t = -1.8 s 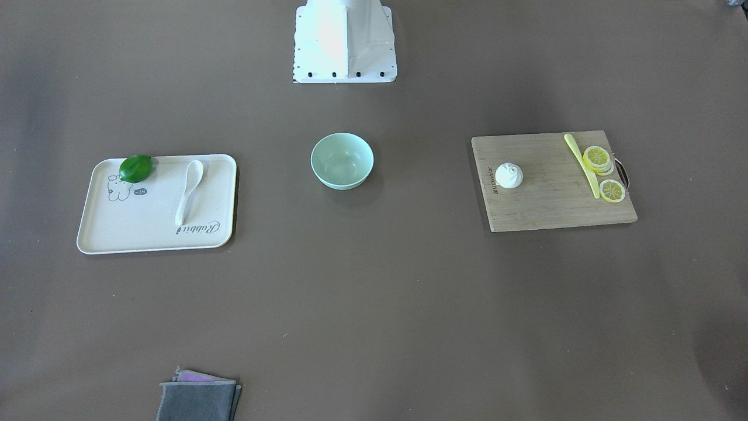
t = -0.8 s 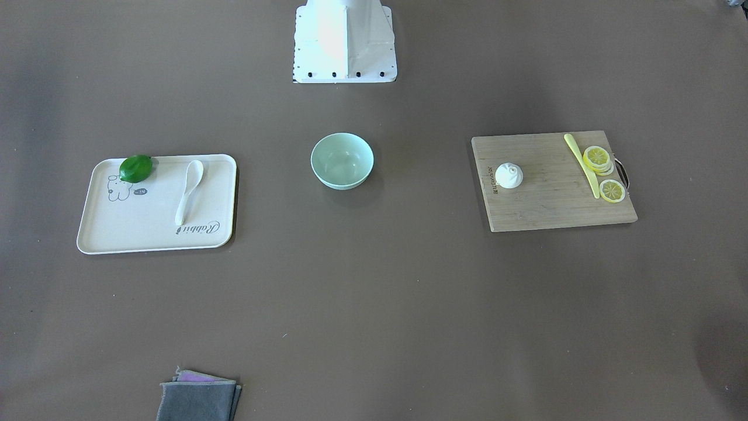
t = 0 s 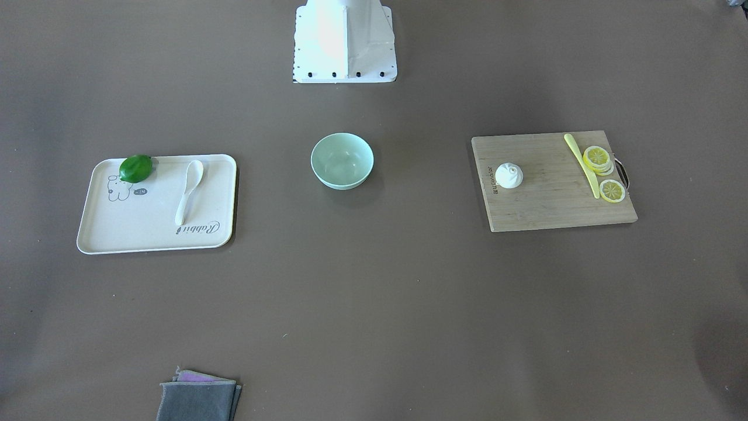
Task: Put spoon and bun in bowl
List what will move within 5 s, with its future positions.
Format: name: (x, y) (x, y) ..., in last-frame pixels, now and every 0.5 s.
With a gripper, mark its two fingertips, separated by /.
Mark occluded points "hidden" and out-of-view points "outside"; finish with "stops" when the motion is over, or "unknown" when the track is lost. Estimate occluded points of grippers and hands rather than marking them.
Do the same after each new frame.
white spoon: (189, 189) (189, 189) (189, 189) (189, 189) (189, 189) (189, 189) (189, 189) (189, 189) (203, 187) (224, 182) (250, 178)
robot's left gripper: outside outside outside outside outside/(700, 166) (737, 187)/(689, 167) stops
robot's right gripper: outside outside outside outside (113, 180)/(59, 191) (176, 191)/(134, 192) (192, 209)/(161, 209) (195, 209)/(169, 208) (187, 210)/(179, 209) (208, 206)/(200, 206) (260, 194)/(252, 192)

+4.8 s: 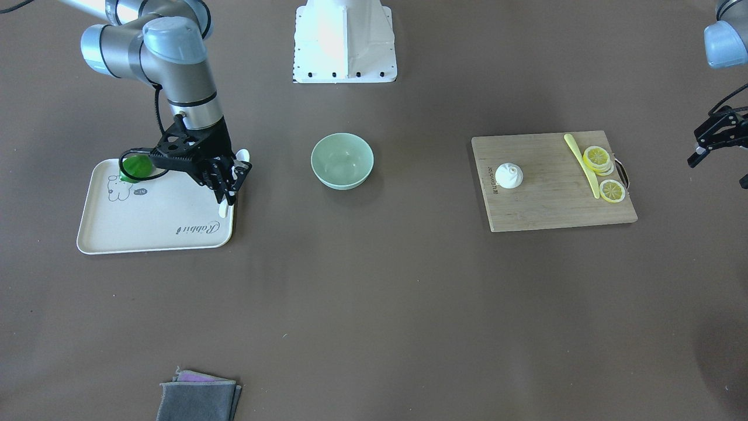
white spoon: (235, 180) (265, 176) (296, 172) (326, 168) (330, 169) (334, 169) stops
white bun: (508, 175) (508, 175) (508, 175) (508, 175) (508, 175) (508, 175) (508, 175) (507, 175) (505, 175) (493, 177) (460, 176)
robot's left gripper: (736, 187)/(688, 167) (732, 188)/(685, 168) (732, 188)/(684, 169) (732, 189)/(684, 169) (731, 189)/(683, 169) (674, 187)/(633, 174) (572, 188)/(534, 179) (533, 182)/(496, 174) (521, 178)/(488, 170) (509, 178)/(490, 173) (472, 179)/(459, 174)
robot's right gripper: (232, 202)/(224, 201) (290, 182)/(283, 179) (317, 182)/(311, 179) (314, 182)/(306, 179) (313, 171)/(278, 161) (263, 167)/(215, 161) (164, 159)/(107, 163) (107, 152)/(47, 161) (102, 151)/(42, 160) stops

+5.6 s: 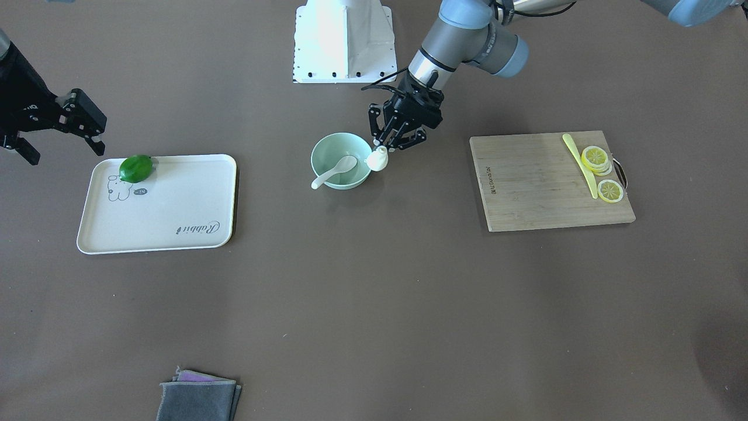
white bun: (376, 158) (364, 164) stops
robot's left gripper: (379, 159)/(375, 156) (354, 153)/(336, 144) (374, 166)/(336, 148) (453, 202)/(413, 187) (590, 220)/(545, 203) outside/(699, 190) outside outside outside stops
robot's right gripper: (100, 151)/(40, 160) (100, 152)/(40, 160) (88, 152)/(27, 161) (17, 150)/outside outside outside outside outside outside outside outside

